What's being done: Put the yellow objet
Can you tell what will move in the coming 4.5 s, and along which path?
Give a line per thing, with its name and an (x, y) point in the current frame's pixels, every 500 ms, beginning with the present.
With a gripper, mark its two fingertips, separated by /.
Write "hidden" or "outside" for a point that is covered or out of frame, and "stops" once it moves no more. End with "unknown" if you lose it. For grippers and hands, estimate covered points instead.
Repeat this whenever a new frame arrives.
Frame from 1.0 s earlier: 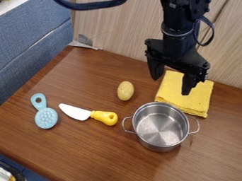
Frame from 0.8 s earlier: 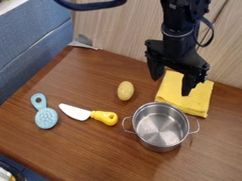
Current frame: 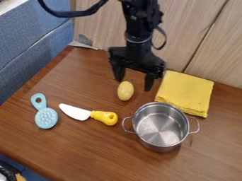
yellow toy potato: (126, 91) (125, 91) (121, 90) (124, 85) (141, 73) (166, 97) (164, 116) (164, 127) (163, 129) (161, 127)
black robot gripper: (119, 81)/(147, 91) (109, 92)/(135, 99) (110, 96)/(129, 102) (112, 92)/(131, 97) (129, 78)/(150, 86) (153, 101)/(173, 113) (152, 119)/(171, 133) (149, 128)/(172, 142) (147, 124)/(171, 142) (152, 107)/(178, 125)

